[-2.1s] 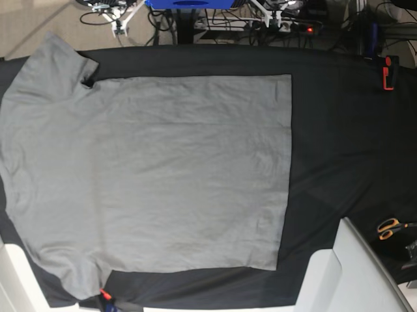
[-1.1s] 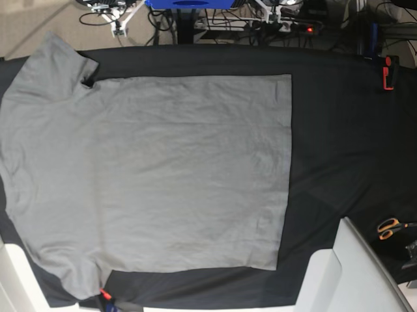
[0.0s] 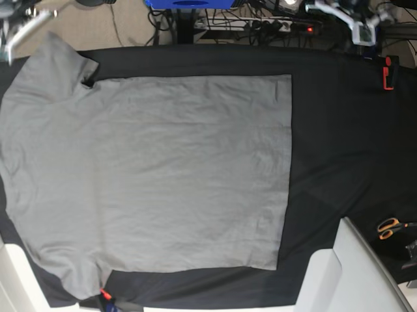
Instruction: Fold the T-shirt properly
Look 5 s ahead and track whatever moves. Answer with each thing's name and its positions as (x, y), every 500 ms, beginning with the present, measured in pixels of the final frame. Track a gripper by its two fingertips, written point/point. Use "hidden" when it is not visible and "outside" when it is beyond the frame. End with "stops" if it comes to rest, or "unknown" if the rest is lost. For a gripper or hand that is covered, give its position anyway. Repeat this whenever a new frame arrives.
robot's left gripper: (347, 51)/(347, 51) (364, 87)/(362, 87) (370, 91)/(370, 91) (364, 87)/(364, 87) (364, 84)/(355, 85) (354, 78)/(346, 80) (320, 81)/(303, 85) (290, 88)/(273, 91) (274, 89)/(266, 91) (270, 87)/(269, 88) (277, 109)/(276, 109)
robot's right gripper: (23, 42)/(23, 42) (22, 84)/(0, 77) (22, 89)/(6, 79) (32, 75)/(21, 66) (39, 76)/(27, 68) (38, 70)/(38, 70) (37, 70)/(37, 70) (37, 70)/(37, 70) (37, 70)/(37, 70) (41, 74)/(41, 74) (25, 102)/(25, 102)

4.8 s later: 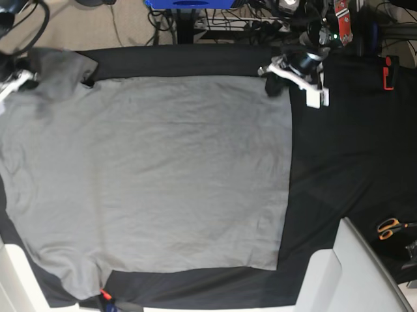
grey T-shirt: (138, 170) (137, 178) (138, 191) (139, 200) (140, 204) stops
robot's left gripper: (272, 96)/(271, 96) (272, 128)/(272, 129) (267, 149)/(266, 149) (266, 162)/(265, 162) (270, 177)/(269, 178) (269, 179)/(268, 179) (270, 184)/(269, 184) (303, 214)/(270, 223) (308, 136)/(274, 138) (297, 126)/(264, 129) (294, 120)/(261, 124)
robot's right gripper: (33, 90)/(33, 90) (19, 118)/(18, 118) (16, 152)/(16, 152) (16, 170)/(16, 170) (24, 194)/(24, 194) (27, 204)/(27, 204) (28, 206)/(28, 205) outside outside (2, 161)/(2, 141) (11, 155)/(11, 154)

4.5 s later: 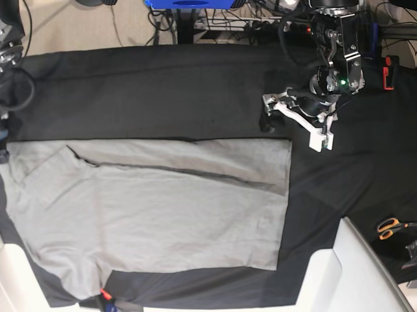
grey T-shirt: (141, 207) (141, 207) (141, 207) (141, 207) (141, 207) (141, 207) (144, 184) (147, 161) (150, 148) (152, 143) (155, 137)
robot's left gripper: (297, 126)/(264, 129) (294, 120)/(261, 124) (301, 129)/(274, 146) (291, 146)/(269, 166) (279, 146)/(273, 152) (276, 150)/(275, 151) (287, 125)/(287, 126) (301, 90)/(300, 91) (305, 80)/(304, 80) (304, 74)/(303, 74) (313, 72)/(312, 72)
robot's right gripper: (2, 161)/(2, 141) (11, 155)/(11, 154) (11, 155)/(11, 154) (11, 154)/(11, 154) (11, 154)/(11, 154) (11, 154)/(11, 154) (3, 144)/(3, 143) (5, 106)/(5, 106) (13, 87)/(13, 86) (13, 80)/(13, 80) (14, 80)/(14, 79)

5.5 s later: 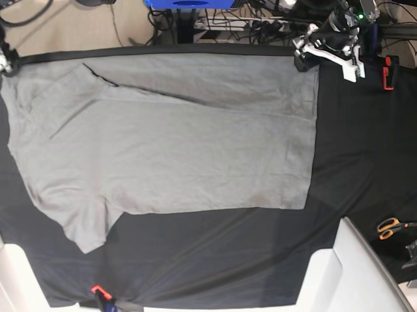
robot's left gripper: (327, 57)/(303, 67) (405, 100)/(376, 112) (392, 114)/(362, 122) (385, 114)/(355, 124) (367, 114)/(352, 120) (356, 116)/(343, 120) (357, 116)/(344, 120) (356, 116)/(343, 120) (354, 114)/(341, 118) stops
robot's right gripper: (8, 76)/(1, 60) outside (21, 176)/(6, 166) (29, 176)/(14, 167) (29, 177)/(13, 167) (29, 175)/(12, 167) (25, 176)/(24, 176) (27, 178)/(26, 178) (21, 165)/(20, 165) (28, 143)/(27, 143) (39, 190)/(17, 184)

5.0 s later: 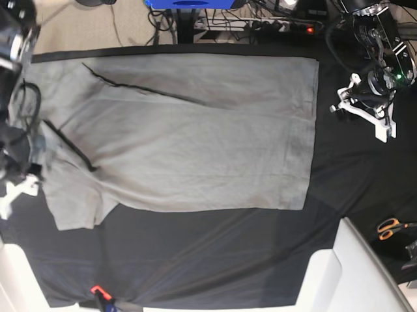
robot's left gripper: (353, 114)/(340, 119) (353, 112)/(341, 117) (353, 112)/(340, 117) (354, 121)/(341, 126) (341, 157)/(329, 161) (320, 183)/(309, 189) (321, 191)/(303, 203) (311, 178)/(293, 188) (311, 171)/(298, 177) (302, 170)/(302, 170) (314, 150)/(314, 151)
robot's right gripper: (39, 190)/(17, 184) (50, 184)/(29, 179) (44, 183)/(39, 181) (40, 184)/(39, 184) (36, 196)/(35, 196) (40, 201)/(40, 201) (39, 201)/(39, 201) (40, 197)/(39, 197) (40, 197)/(40, 197) (40, 193)/(40, 193) (41, 193)/(40, 193)

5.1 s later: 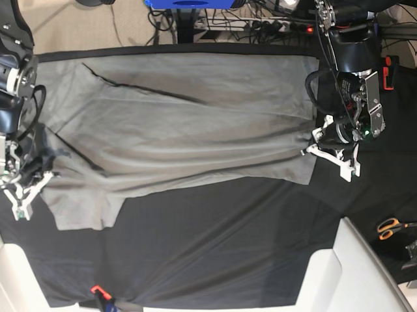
grey T-shirt: (157, 125) (157, 125) (157, 125) (157, 126) (158, 129) (159, 133) (159, 134) (159, 134) (159, 133) (159, 126) (160, 118)
robot's left gripper: (314, 151)/(313, 152) (331, 183)/(314, 191) (315, 183)/(299, 191) (305, 185)/(304, 186) (311, 192)/(310, 192) (312, 214)/(312, 214) (314, 221)/(313, 222) (314, 220)/(313, 220) (315, 212)/(314, 212) (309, 187)/(308, 187) (310, 169)/(309, 169)
robot's right gripper: (41, 193)/(40, 193) (41, 190)/(41, 190) (41, 190)/(41, 190) (41, 190)/(41, 190) (41, 193)/(40, 193) (39, 210)/(39, 210) (38, 217)/(38, 217) (38, 217)/(38, 217) (37, 207)/(36, 207) (30, 194)/(30, 194) (40, 176)/(39, 176)

